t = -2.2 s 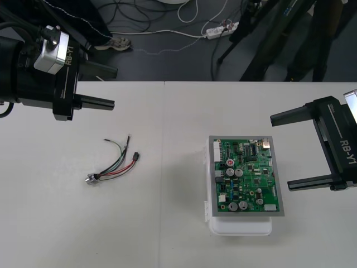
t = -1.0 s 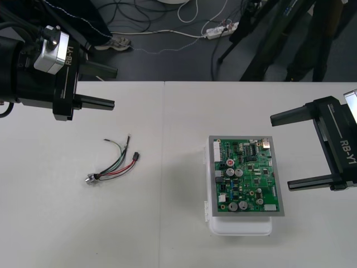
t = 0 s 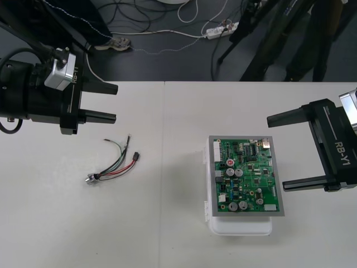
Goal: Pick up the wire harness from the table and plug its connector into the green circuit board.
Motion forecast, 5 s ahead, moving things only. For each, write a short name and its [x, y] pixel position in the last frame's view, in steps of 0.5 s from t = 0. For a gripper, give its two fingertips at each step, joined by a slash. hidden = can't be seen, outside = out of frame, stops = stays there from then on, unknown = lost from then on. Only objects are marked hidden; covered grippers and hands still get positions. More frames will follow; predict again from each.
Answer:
robot's left gripper: [114, 117]/[116, 93] [87, 122]/[90, 99] [65, 149]/[68, 129] [74, 174]/[72, 156] [79, 174]/[72, 159] [85, 180]/[73, 153] [88, 184]/[76, 157] [93, 193]/[80, 168] [104, 194]/[91, 171] stops
robot's right gripper: [281, 184]/[267, 127] [292, 182]/[278, 123] [336, 168]/[316, 108] outside/[336, 94] outside/[337, 88] [353, 154]/[333, 88] [350, 155]/[330, 89] stops

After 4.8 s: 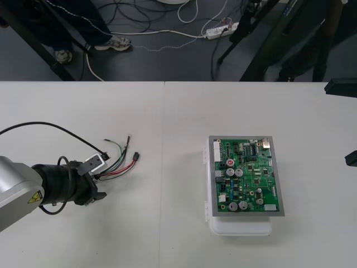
multicolored wire harness: [114, 164] [114, 165] [115, 165] [120, 152] [128, 137] [137, 118] [151, 100] [168, 103] [191, 118] [192, 118] [205, 129]
robot's left gripper: [103, 194]/[89, 170] [99, 188]/[92, 176] [98, 186]/[93, 178] [102, 170]/[97, 162] [106, 153]/[101, 143] [107, 139]/[103, 128] [123, 128]/[122, 116] [127, 138]/[131, 123] [138, 167]/[148, 151] [134, 160]/[147, 148] [145, 177]/[160, 166]
robot's right gripper: [348, 154]/[329, 89] [348, 154]/[329, 89] [348, 154]/[329, 89] [348, 154]/[329, 89] [348, 154]/[329, 89] [348, 154]/[329, 89] [348, 154]/[329, 89] [339, 156]/[320, 93] [348, 117]/[316, 65] [346, 99]/[311, 45] [327, 77]/[291, 28]

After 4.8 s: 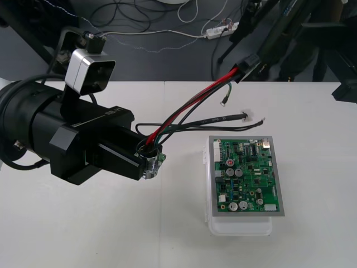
multicolored wire harness: [196, 119] [219, 144] [219, 143] [219, 142] [219, 141] [219, 140] [219, 140] [219, 140] [219, 140] [220, 141] [223, 145]
robot's left gripper: [136, 169]/[151, 157] [156, 186]/[171, 175] [155, 184]/[171, 175] [155, 184]/[170, 175] [152, 185]/[169, 176] stops
robot's right gripper: [337, 87]/[300, 34] [332, 61]/[290, 7] [344, 72]/[285, 13] [335, 104]/[271, 34] [320, 155]/[252, 72] [318, 165]/[249, 77] [302, 165]/[239, 80] [315, 166]/[247, 77] [321, 163]/[250, 72] [318, 159]/[253, 76] [287, 118]/[280, 110]

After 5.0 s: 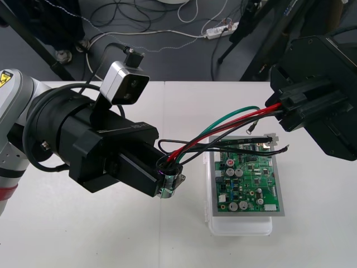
multicolored wire harness: [223, 145] [224, 146] [234, 145] [236, 144] [239, 143] [224, 140] [210, 136] [195, 133] [195, 134] [194, 136] [194, 137]
robot's left gripper: [152, 185]/[169, 177] [153, 187]/[170, 178] [137, 198]/[183, 172] [133, 164]/[163, 141] [115, 124]/[134, 91] [134, 128]/[143, 84] [152, 132]/[143, 77] [179, 124]/[167, 64] [178, 141]/[170, 83] [182, 145]/[175, 84] [190, 149]/[184, 90]
robot's right gripper: [287, 118]/[280, 110] [287, 119]/[279, 109] [287, 119]/[279, 109] [287, 119]/[279, 109] [287, 119]/[279, 110] [278, 119]/[271, 110] [225, 98]/[222, 90] [201, 120]/[200, 113] [198, 119]/[197, 112] [202, 122]/[201, 115] [203, 116]/[201, 110]

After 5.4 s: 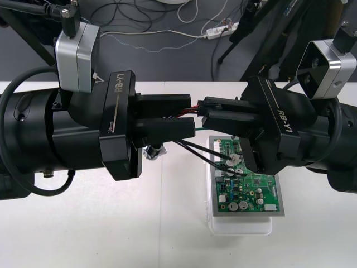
multicolored wire harness: [194, 138] [196, 135] [194, 137] [194, 136] [193, 136] [188, 138] [179, 141] [170, 149] [161, 162] [152, 175] [151, 182]
robot's left gripper: [188, 124]/[186, 106] [193, 120]/[191, 103] [193, 109]/[192, 106] [192, 108]/[192, 106] [192, 108]/[192, 106] [185, 98]/[185, 97] [173, 102]/[173, 100] [162, 136]/[162, 134] [147, 154]/[147, 153] [140, 165]/[140, 164] [148, 174]/[148, 173]
robot's right gripper: [203, 116]/[202, 110] [202, 117]/[202, 110] [203, 116]/[202, 109] [203, 116]/[202, 110] [207, 143]/[201, 92] [241, 191]/[225, 130] [278, 195]/[261, 144] [286, 174]/[275, 131] [299, 175]/[289, 136] [308, 174]/[300, 138] [301, 177]/[292, 141]

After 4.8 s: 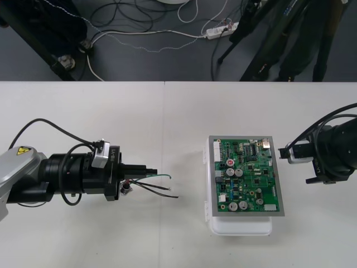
multicolored wire harness: [147, 183] [158, 181] [171, 179] [179, 177] [184, 180] [188, 184] stops
robot's left gripper: [144, 172]/[144, 171] [156, 173]/[156, 172] [169, 168]/[169, 167] [179, 169]/[179, 168] [186, 172]/[186, 170] [198, 177]/[198, 176] [201, 178]/[201, 177] stops
robot's right gripper: [308, 179]/[298, 143] [295, 176]/[287, 141] [292, 188]/[285, 153] [283, 190]/[278, 155] [280, 193]/[274, 158] [279, 195]/[272, 160] stops

